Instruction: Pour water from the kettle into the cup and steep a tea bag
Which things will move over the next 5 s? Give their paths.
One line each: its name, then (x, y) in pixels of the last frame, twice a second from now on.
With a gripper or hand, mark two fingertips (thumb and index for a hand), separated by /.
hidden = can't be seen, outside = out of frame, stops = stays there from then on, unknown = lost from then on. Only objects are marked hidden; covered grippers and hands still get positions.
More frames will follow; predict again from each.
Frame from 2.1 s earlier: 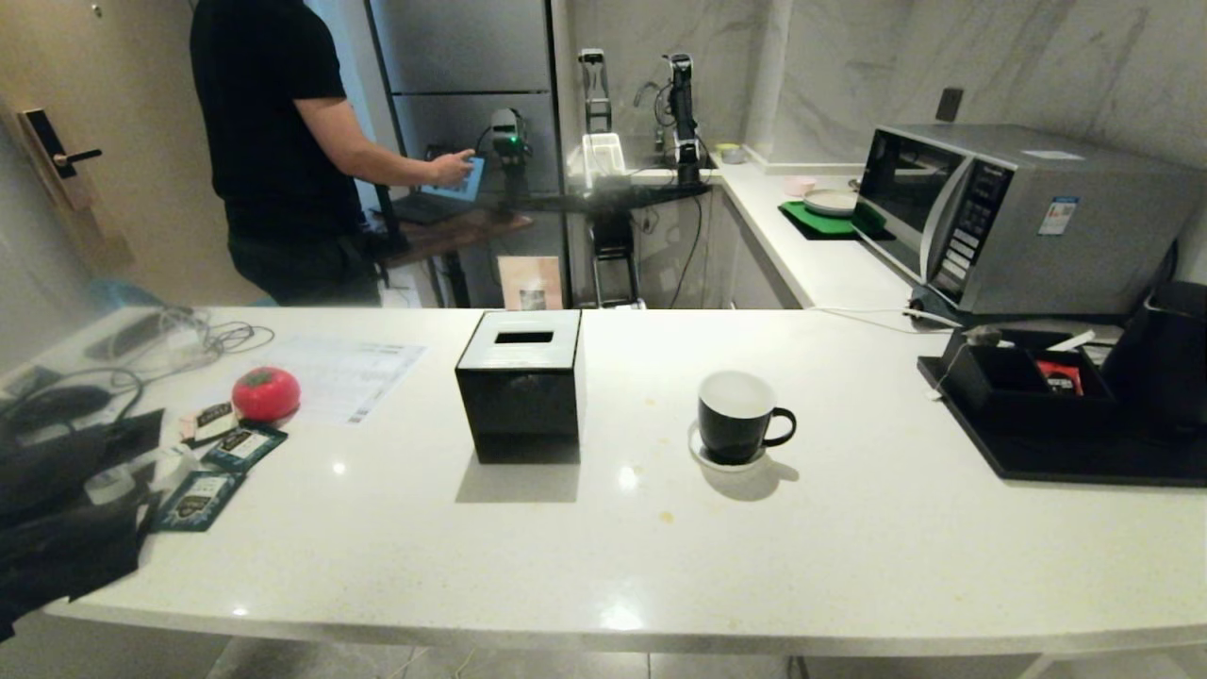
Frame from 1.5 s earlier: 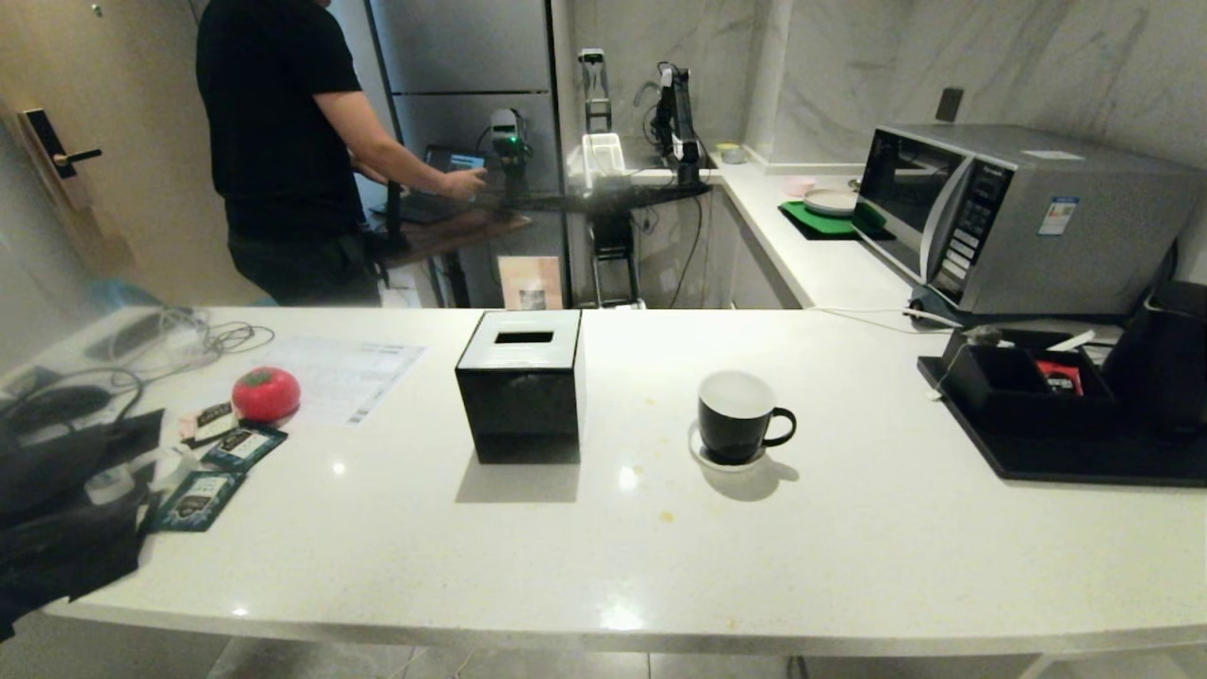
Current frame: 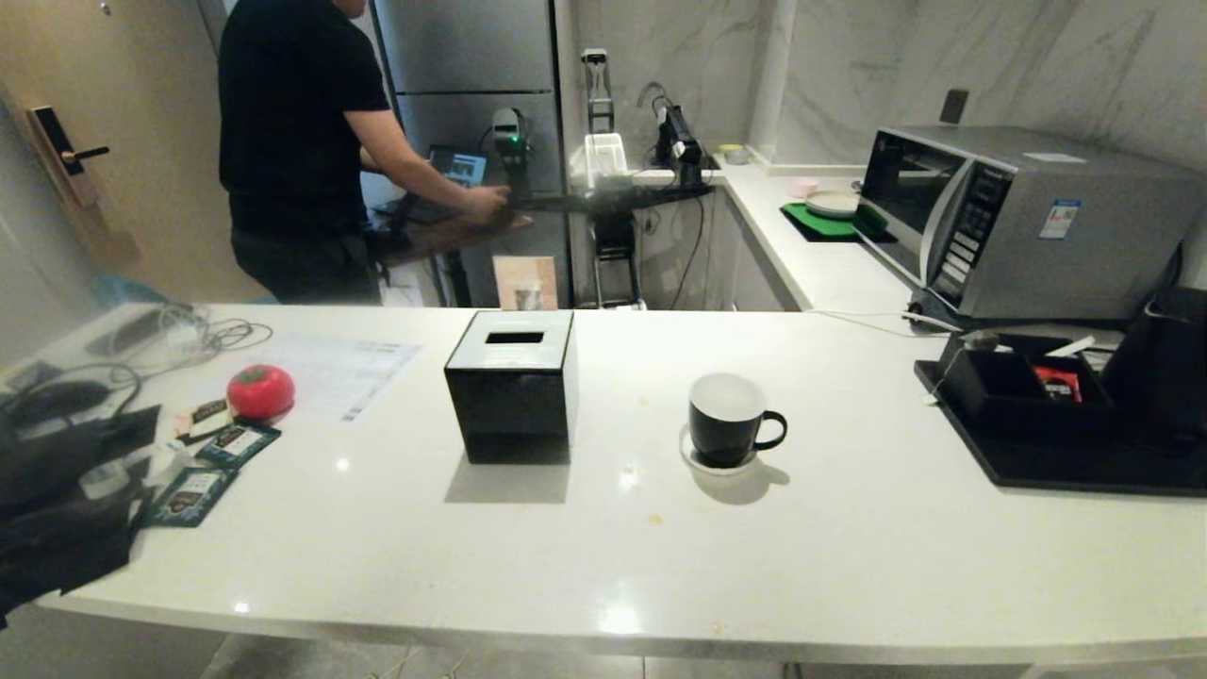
black electric kettle: (1175, 368) (1117, 367) (1057, 365) (1005, 362) (989, 360) stops
small white bowl: hidden hidden hidden hidden hidden hidden hidden (592, 127) (636, 126) (649, 121) (660, 133)
hand on the right: (505, 189)/(507, 200) (478, 190)/(480, 201) (449, 189)/(451, 199) (407, 173)/(413, 183) (374, 159)/(381, 172) (365, 157)/(371, 169) (362, 155)/(375, 164) (355, 143)/(370, 152) (346, 129)/(353, 142) (356, 153)/(362, 163) (370, 170)/(379, 179)
hand on the left: (383, 166)/(392, 172) outside outside outside outside outside outside (253, 143)/(262, 147) outside (249, 145)/(258, 149) (266, 147)/(278, 149)

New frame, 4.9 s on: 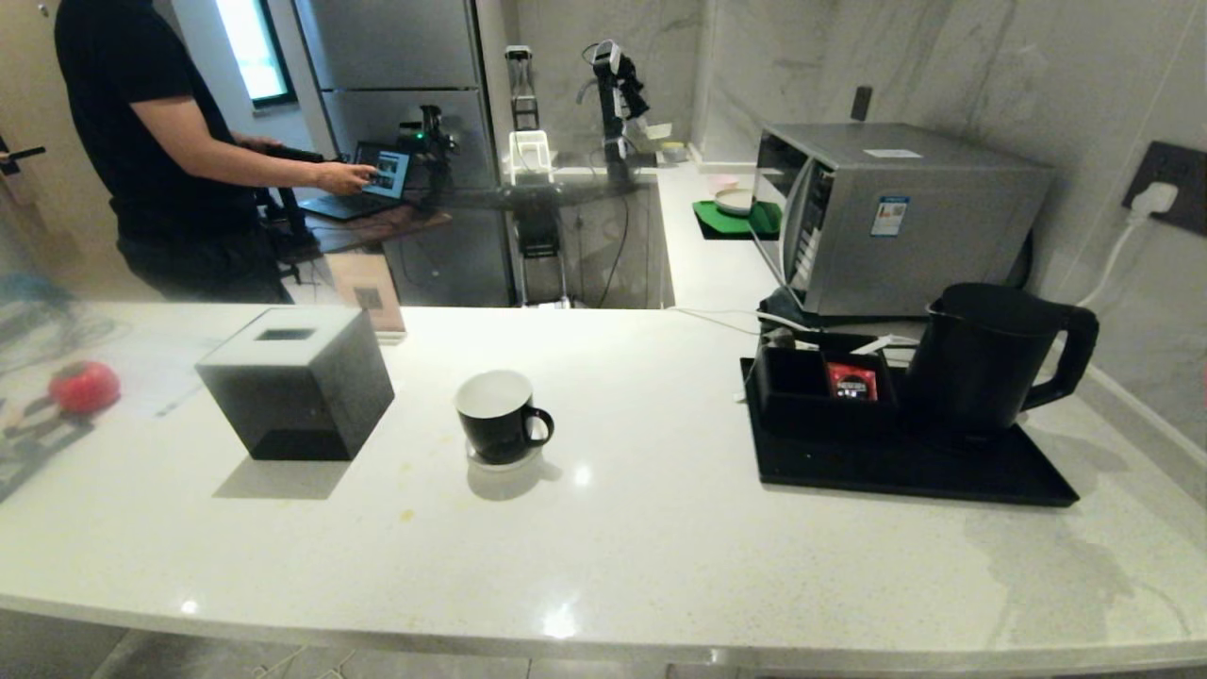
small white bowl: (658, 132) (672, 143) (675, 151) stops
hand on the right: (370, 168)/(379, 177) (373, 186)/(381, 193) (378, 188)/(386, 195) (377, 183)/(387, 189) (367, 170)/(376, 177) (353, 143)/(362, 150) (328, 118)/(336, 131) (299, 125)/(309, 137) (274, 135)/(287, 145) (277, 159)/(292, 168) (292, 170)/(306, 181)
hand on the left: (264, 145)/(275, 149) (282, 156)/(295, 153) (287, 160)/(300, 157) (287, 160)/(300, 156) (273, 153)/(285, 151) (253, 143)/(264, 145) outside outside (249, 150)/(260, 144) (251, 169)/(262, 163) (265, 175)/(278, 170)
robot's right gripper: outside (1136, 419)/(1199, 434) (1093, 394)/(1184, 416) (1071, 379)/(1168, 403) (1054, 364)/(1151, 387) (1043, 349)/(1136, 372) (1036, 343)/(1127, 363) (1037, 332)/(1127, 351) (1040, 321)/(1130, 340) (1064, 327)/(1105, 335) (1074, 334)/(1099, 339)

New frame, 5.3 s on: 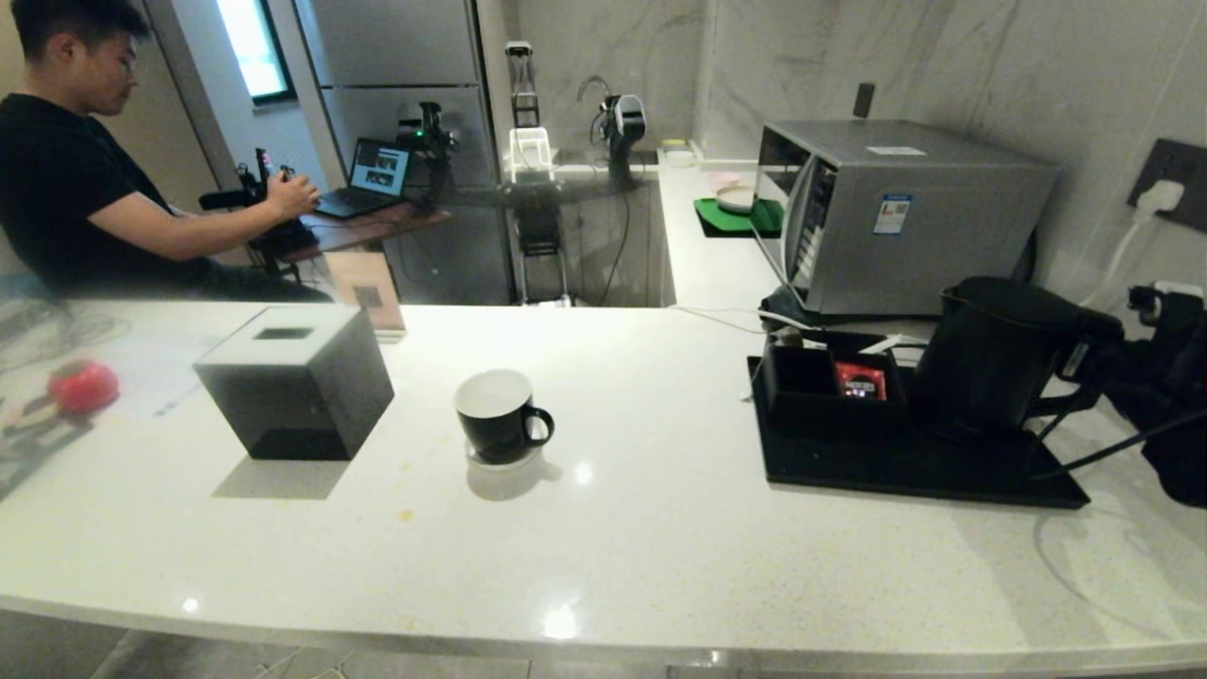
black electric kettle: (1003, 358) (999, 357) (997, 357) (1007, 360) (1028, 363) (1044, 371) (1039, 394) (1028, 398) stops
hand on the left: (275, 179)/(289, 174) (279, 181)/(295, 174) (282, 182)/(299, 173) (277, 190)/(294, 180) (259, 210)/(276, 206) (245, 226)/(262, 226) stops
robot's right gripper: (1077, 334)/(1102, 339) (1077, 332)/(1102, 338) (1068, 322)/(1094, 327) (1081, 320)/(1109, 326) (1114, 320)/(1143, 326) (1133, 334)/(1163, 341) (1122, 342)/(1152, 347) (1111, 339)/(1142, 343) stops

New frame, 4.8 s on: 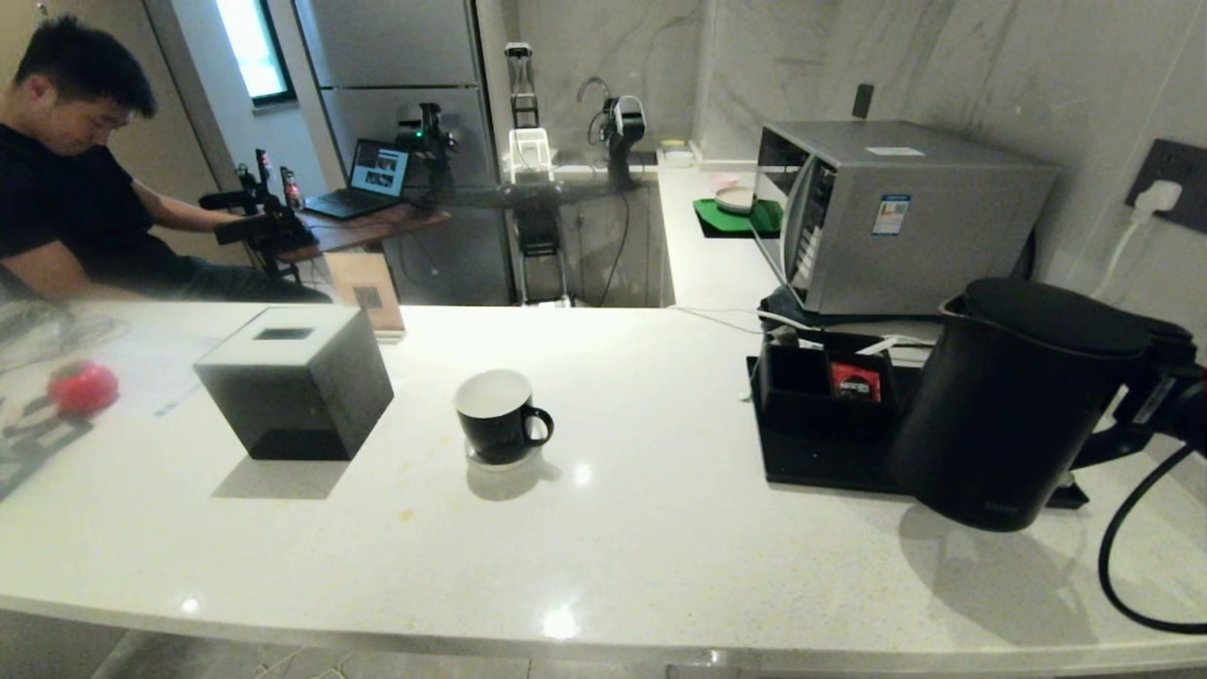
black electric kettle: (1024, 400) (1024, 402) (1026, 406) (1025, 408) (1029, 409) (1015, 408) (1017, 404) (1019, 407) (1015, 402) (998, 390) (977, 377)
small white bowl: (675, 153) (675, 153) (675, 153) (672, 153) (663, 156) (682, 155) (702, 157) (716, 157) stops
hand on the left: (245, 226)/(262, 226) (245, 228)/(262, 228) (245, 228)/(262, 228) (241, 227)/(258, 227) (228, 232)/(245, 232) (255, 234)/(273, 233) (285, 236)/(304, 232) (306, 234)/(326, 227) stops
robot's right gripper: (1110, 343)/(1141, 348) (1109, 345)/(1140, 350) (1107, 347)/(1137, 352) (1103, 350)/(1134, 354) (1102, 352)/(1132, 356) (1102, 349)/(1132, 354) (1102, 348)/(1133, 353) (1102, 348)/(1132, 352) (1104, 340)/(1134, 345) (1102, 317)/(1132, 321) (1062, 307)/(1092, 307)

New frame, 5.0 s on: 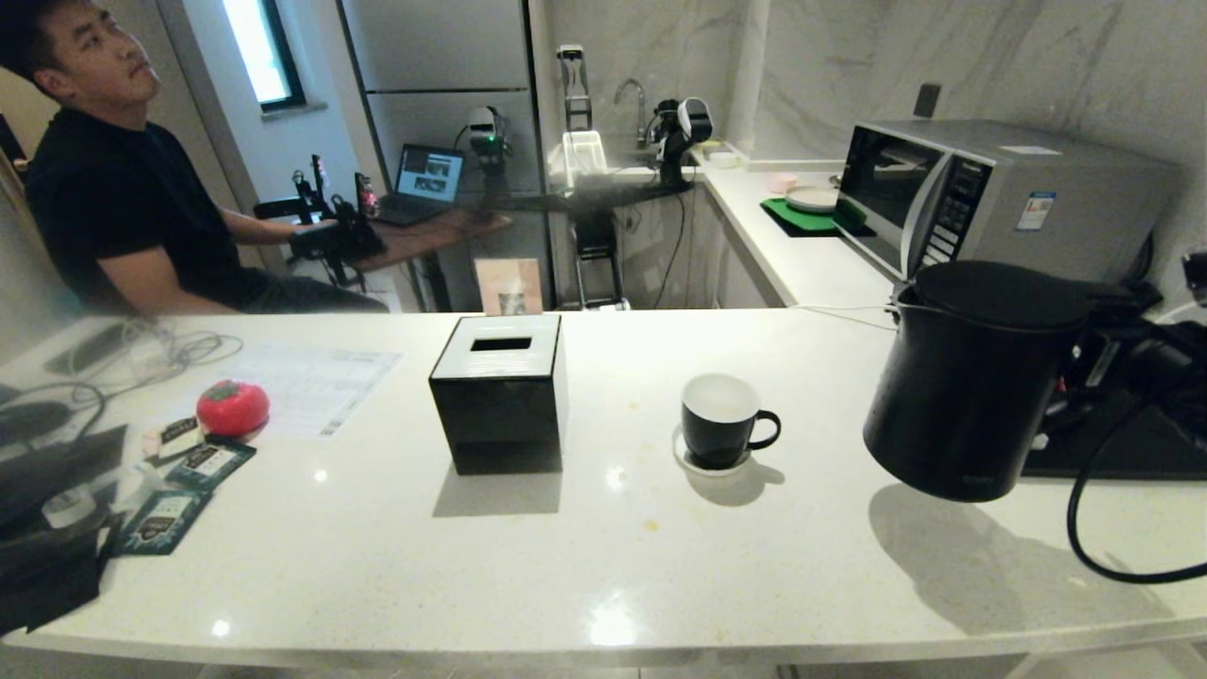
black electric kettle: (977, 377) (943, 378) (920, 368) (902, 360) (883, 354) (865, 359) (861, 354) (851, 349) stops
hand on the left: (311, 236)/(332, 228) (305, 229)/(325, 218) (204, 191)/(196, 172) (143, 157)/(121, 150) (93, 129)/(59, 134) (120, 137)/(89, 146) (211, 167)/(199, 173) (348, 222)/(368, 223) (375, 226)/(393, 227) stops
robot's right gripper: (1062, 307)/(1092, 307) (1018, 300)/(1047, 297) (990, 283)/(1017, 277) (960, 269)/(986, 261) (935, 265)/(960, 255) (908, 273)/(931, 262) (904, 261)/(926, 248) (885, 257)/(906, 243) (870, 255)/(890, 240) (866, 258)/(885, 242) (862, 260)/(880, 243)

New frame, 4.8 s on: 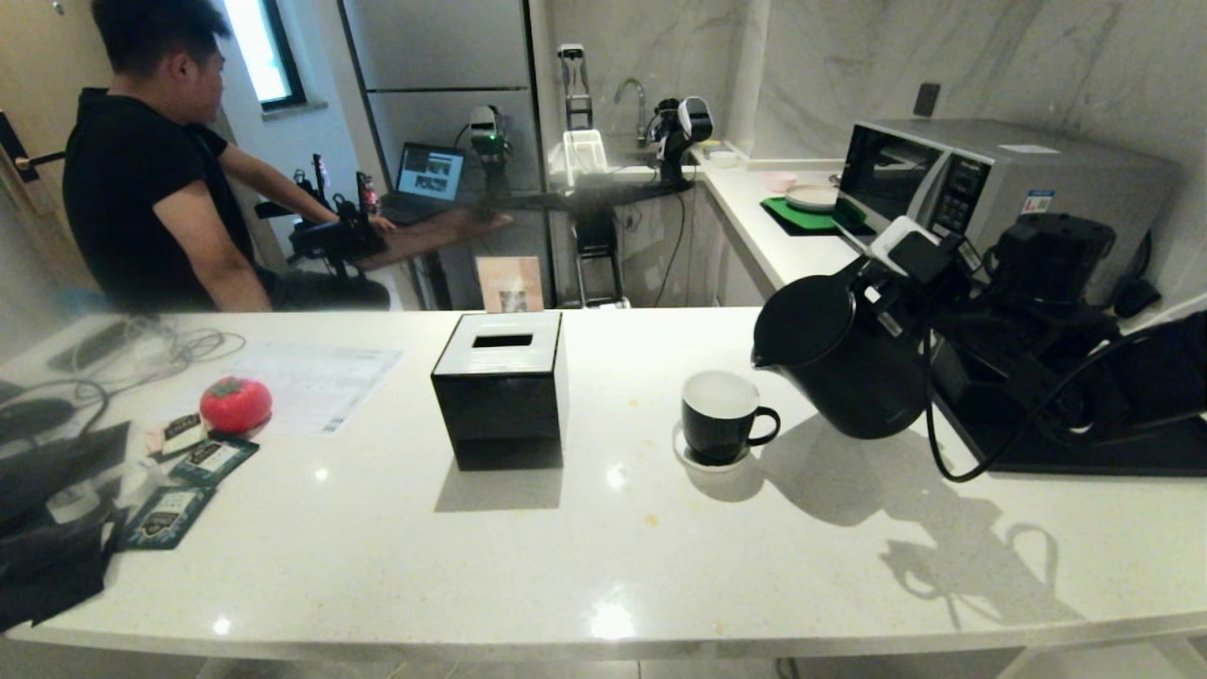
hand on the left: (379, 226)/(398, 226) (377, 226)/(396, 226) (377, 226)/(396, 226) (377, 226)/(396, 226) (362, 197)/(379, 192) (213, 87)/(191, 87) (133, 36)/(92, 40) (131, 32)/(92, 34) (138, 36)/(108, 31) (138, 40)/(120, 28) (144, 41)/(123, 28)
robot's right gripper: (865, 258)/(884, 242) (856, 257)/(873, 241) (848, 256)/(864, 238) (845, 256)/(860, 238) (845, 255)/(860, 237) (845, 254)/(859, 236) (843, 241)/(857, 223) stops

